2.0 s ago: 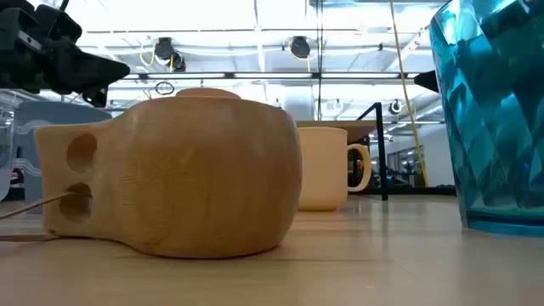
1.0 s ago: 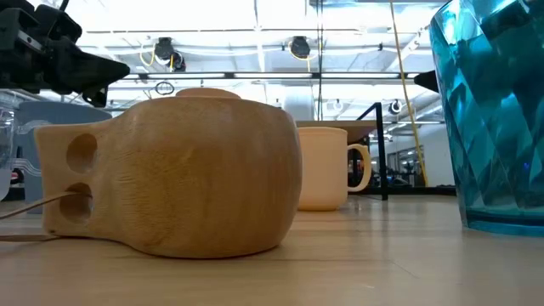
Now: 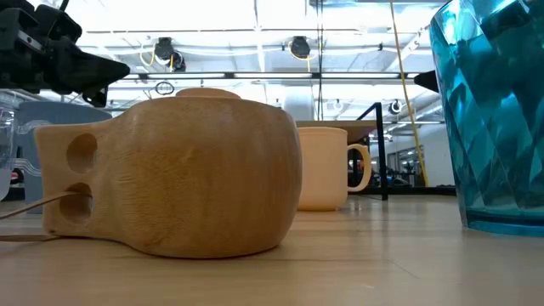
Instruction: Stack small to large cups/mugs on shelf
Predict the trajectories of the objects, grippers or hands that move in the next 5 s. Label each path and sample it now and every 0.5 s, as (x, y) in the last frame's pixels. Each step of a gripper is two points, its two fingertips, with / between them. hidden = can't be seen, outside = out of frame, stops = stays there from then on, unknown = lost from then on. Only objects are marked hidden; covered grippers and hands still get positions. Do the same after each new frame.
robot's left gripper: (129, 72)/(127, 70) (129, 72)/(127, 70) (130, 69)/(128, 67) (133, 66)/(131, 64) (131, 16)/(131, 16) outside outside outside outside outside outside
robot's right gripper: (416, 100)/(416, 100) (416, 100)/(416, 100) (416, 100)/(416, 100) (416, 100)/(416, 100) (416, 100)/(416, 100) (416, 100)/(416, 100) (416, 100)/(416, 100) (417, 74)/(417, 74) (414, 7)/(414, 7) outside outside

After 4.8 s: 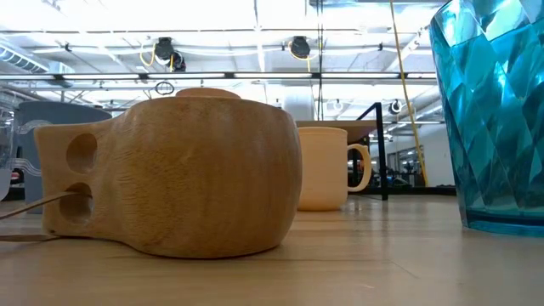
teal faceted tumbler: (500, 112) (500, 112) (500, 112) (500, 112) (500, 112) (500, 112) (500, 112) (499, 105) (496, 92) (453, 47) (330, 2)
robot's left gripper: outside outside outside outside outside outside outside (473, 6)/(451, 9) (475, 4)/(474, 5) outside outside
robot's right gripper: outside outside (390, 8)/(390, 8) (420, 47)/(420, 47) (436, 83)/(436, 83) (443, 69)/(443, 69) (447, 73)/(447, 73) (447, 73)/(447, 73) (447, 73)/(447, 73) (444, 78)/(444, 78) (439, 81)/(439, 81)

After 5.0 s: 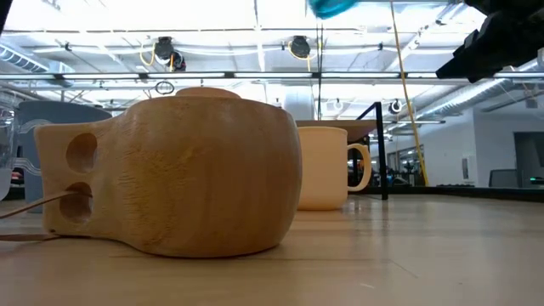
teal faceted tumbler: (330, 2) (297, 2) (271, 1) (255, 1) (239, 0) (236, 5) (244, 33) (243, 33) (241, 28) (240, 25) (238, 24)
robot's right gripper: (439, 81)/(439, 81) (438, 77)/(438, 77) (438, 77)/(438, 77) (438, 77)/(438, 77) (438, 78)/(438, 78) (407, 23)/(407, 23) outside outside outside outside outside

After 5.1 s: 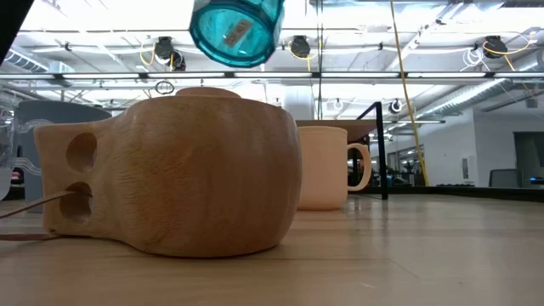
teal faceted tumbler: (238, 25) (239, 27) (235, 27) (251, 30) (278, 35) (298, 40) (291, 41) hidden hidden (266, 19) (304, 35)
robot's right gripper: outside outside outside outside outside outside outside outside outside outside outside/(358, 3)

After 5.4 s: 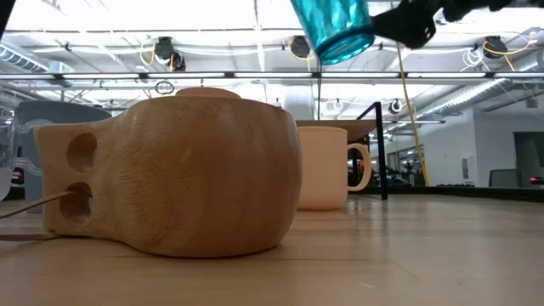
teal faceted tumbler: (333, 20) (360, 12) (358, 13) (372, 9) (386, 5) (400, 1) (397, 2) (395, 3) (391, 5) stops
robot's right gripper: outside/(355, 37) (352, 7)/(335, 51) (349, 11)/(336, 42) outside/(365, 16) outside/(376, 8) outside outside/(375, 2) outside/(371, 9) outside/(366, 14) outside/(363, 8) outside/(362, 17)

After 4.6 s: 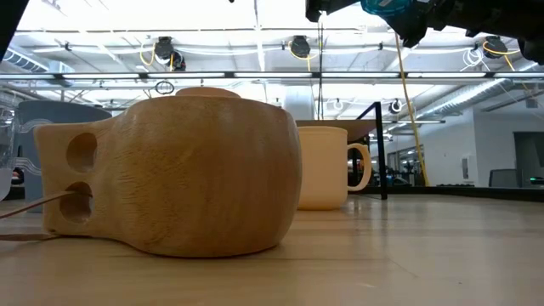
teal faceted tumbler: (386, 3) (389, 4) (389, 3) (381, 0) (378, 3) (378, 3) (378, 4) (380, 3) (377, 4) (376, 7) (371, 10)
robot's right gripper: outside/(363, 8) outside/(362, 23) (386, 27)/(373, 60) (458, 34)/(434, 74) outside outside outside outside outside outside outside

